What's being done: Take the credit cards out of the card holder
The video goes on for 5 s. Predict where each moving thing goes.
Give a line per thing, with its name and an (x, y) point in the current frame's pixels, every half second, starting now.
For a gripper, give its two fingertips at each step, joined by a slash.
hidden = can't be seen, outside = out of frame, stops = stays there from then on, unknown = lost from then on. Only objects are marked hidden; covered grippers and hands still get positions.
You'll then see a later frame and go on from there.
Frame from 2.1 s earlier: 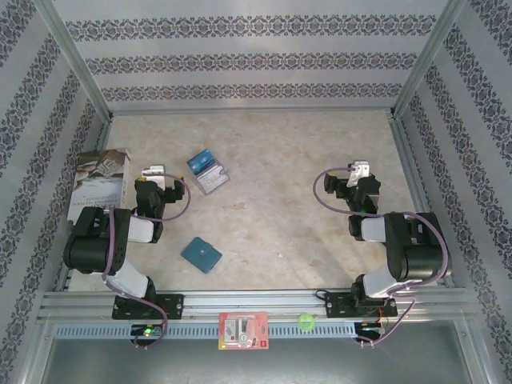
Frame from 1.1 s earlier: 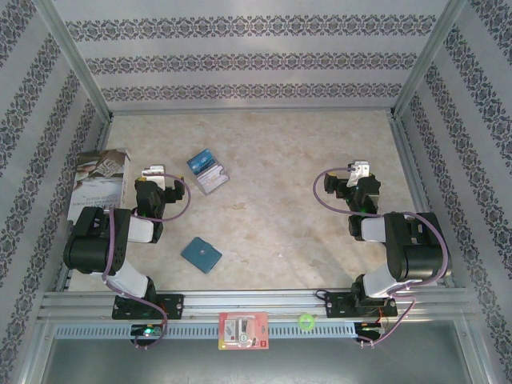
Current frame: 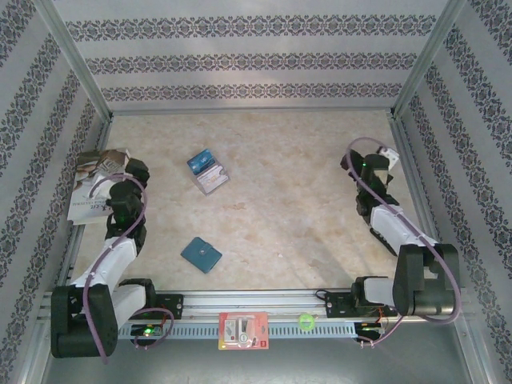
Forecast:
clear card stand with blue and white cards: (208, 171) (208, 171) (208, 171) (212, 171) (220, 170) (234, 171) (251, 172) (255, 171) (256, 174) (257, 178) (259, 182)
robot's left gripper: (119, 183)/(133, 162) (158, 168)/(170, 153) (178, 176)/(189, 166) (173, 173)/(177, 170) (183, 177)/(187, 174) (209, 172)/(214, 169) (230, 170)/(235, 168) (223, 170)/(233, 166) (228, 170)/(237, 167) (230, 180)/(238, 178) (231, 188)/(239, 186)
robot's right gripper: (354, 154)/(376, 170) (303, 165)/(322, 176) (268, 165)/(284, 170) (239, 161)/(246, 163) (243, 162)/(248, 163) (260, 179)/(266, 180) (278, 183)/(284, 185) (283, 174)/(289, 176) (276, 172)/(281, 173) (277, 177)/(281, 178) (278, 184)/(283, 186)

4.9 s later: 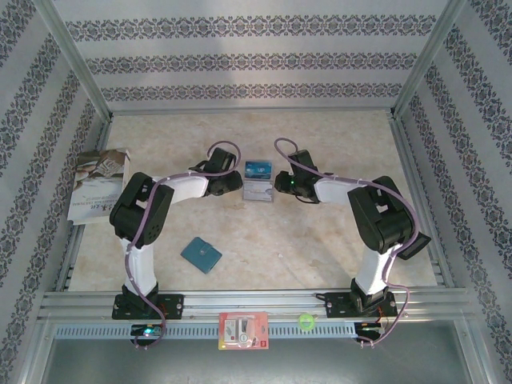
teal card holder: (202, 254) (202, 254) (202, 254) (202, 254) (202, 254) (198, 257) (227, 223) (265, 166) (250, 149) (249, 157) (249, 165)
robot's left gripper: (231, 185)/(238, 183) (230, 192)/(239, 190) (210, 181)/(226, 174) (164, 174)/(189, 162) (154, 193)/(180, 181) (155, 195)/(182, 184) (187, 194)/(208, 187) (219, 176)/(229, 173) (236, 167)/(238, 166) (244, 166)/(244, 166) (250, 175)/(252, 176)
robot's right gripper: (278, 183)/(282, 184) (279, 185)/(285, 187) (280, 176)/(293, 179) (216, 243)/(228, 232) (209, 264)/(220, 251) (211, 255)/(212, 255) (237, 230)/(238, 230) (272, 179)/(273, 179) (260, 162)/(260, 162) (254, 168)/(254, 168) (253, 160)/(263, 161)

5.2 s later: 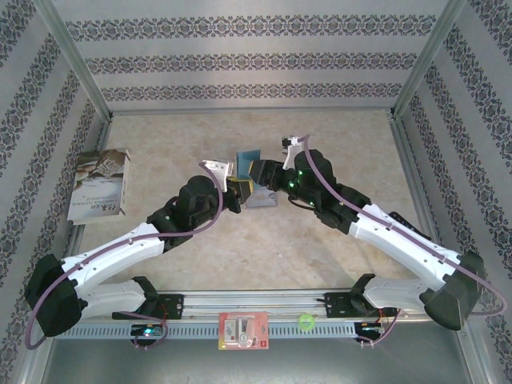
teal card holder: (249, 168) (247, 169) (246, 169) (246, 173) (249, 195) (255, 228) (263, 236) (256, 235) stops
robot's left gripper: (248, 181)/(251, 182) (245, 181)/(247, 182) (246, 181)/(248, 182) (245, 182)/(248, 183) (249, 206)/(251, 206) (249, 240)/(255, 241) (240, 250)/(253, 249) (217, 229)/(233, 227) (215, 233)/(233, 231) (219, 232)/(236, 230) (251, 224)/(256, 224)
robot's right gripper: (251, 165)/(262, 166) (249, 168)/(259, 170) (247, 170)/(252, 171) (259, 174)/(259, 174) (275, 194)/(275, 194) (276, 231)/(276, 231) (277, 234)/(277, 234) (256, 225)/(256, 225) (287, 229)/(287, 229) (292, 234)/(305, 234) (285, 214)/(296, 213)

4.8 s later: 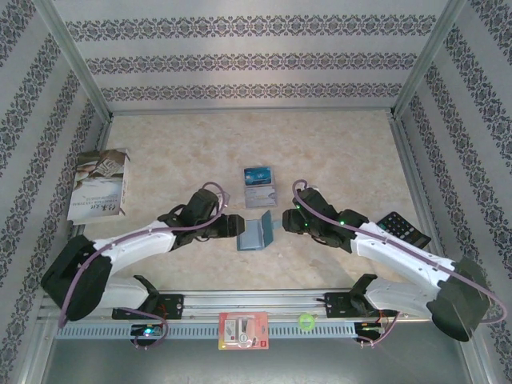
teal card holder: (256, 233) (258, 233) (261, 233) (262, 234) (262, 234) stops
robot's left gripper: (231, 227)/(244, 226) (273, 231)/(276, 231) (274, 237)/(276, 237) (274, 236)/(276, 237) (242, 225)/(252, 225) (229, 232)/(244, 232) (241, 231)/(249, 230) (244, 228)/(252, 227) stops
robot's right gripper: (287, 218)/(302, 218) (292, 215)/(298, 215) (290, 231)/(290, 231) (282, 236)/(282, 236) (284, 240)/(284, 240) (285, 240)/(285, 240) (285, 239)/(285, 240) (277, 235)/(285, 235) (257, 239)/(269, 238) (251, 237)/(265, 236) (252, 236)/(262, 235)

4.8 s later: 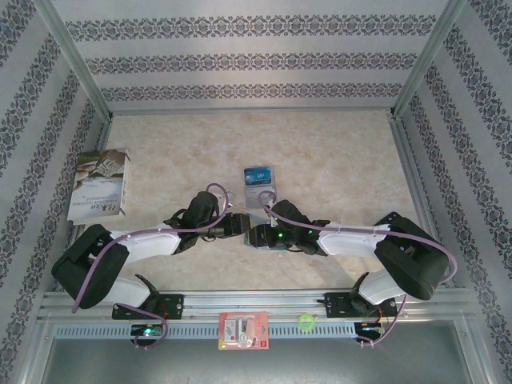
robot's left gripper: (245, 226)/(253, 225) (245, 227)/(252, 225) (238, 228)/(246, 226) (251, 230)/(251, 230) (253, 238)/(253, 238) (252, 240)/(253, 240) (252, 242)/(253, 242) (249, 240)/(251, 240) (248, 229)/(257, 230) (244, 230)/(252, 231) (242, 230)/(247, 231)
robot's right gripper: (251, 236)/(264, 236) (254, 235)/(259, 235) (259, 236)/(259, 236) (259, 236)/(259, 236) (260, 236)/(260, 236) (281, 239)/(289, 240) (278, 228)/(284, 228) (281, 244)/(282, 244) (272, 233)/(278, 233) (260, 230)/(264, 231) (262, 233)/(266, 234)

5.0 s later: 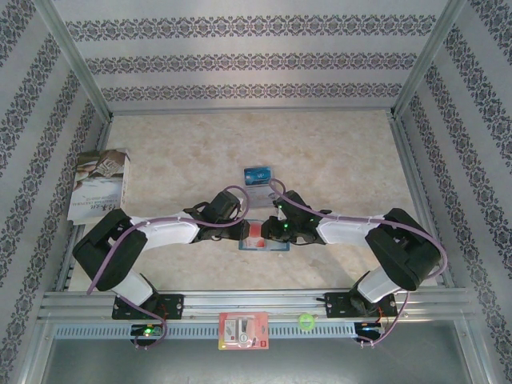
red and white credit card: (254, 235) (254, 235) (262, 235) (263, 236) (263, 236) (268, 234) (276, 229) (273, 212) (262, 198) (266, 190) (267, 181)
robot's left gripper: (242, 230)/(247, 231) (243, 232)/(247, 232) (242, 233)/(246, 234) (242, 231)/(249, 232) (252, 231)/(256, 231) (254, 230)/(257, 230) (251, 229)/(260, 231) (250, 206)/(260, 207) (256, 201)/(259, 202) (260, 194)/(260, 194) (259, 162)/(260, 162)
robot's right gripper: (262, 233)/(266, 234) (262, 235)/(262, 235) (269, 235)/(269, 235) (271, 236)/(272, 236) (269, 236)/(274, 237) (270, 235)/(270, 235) (283, 231)/(283, 231) (278, 213)/(278, 213) (269, 198)/(269, 198) (274, 199)/(275, 200) (295, 206)/(296, 207)

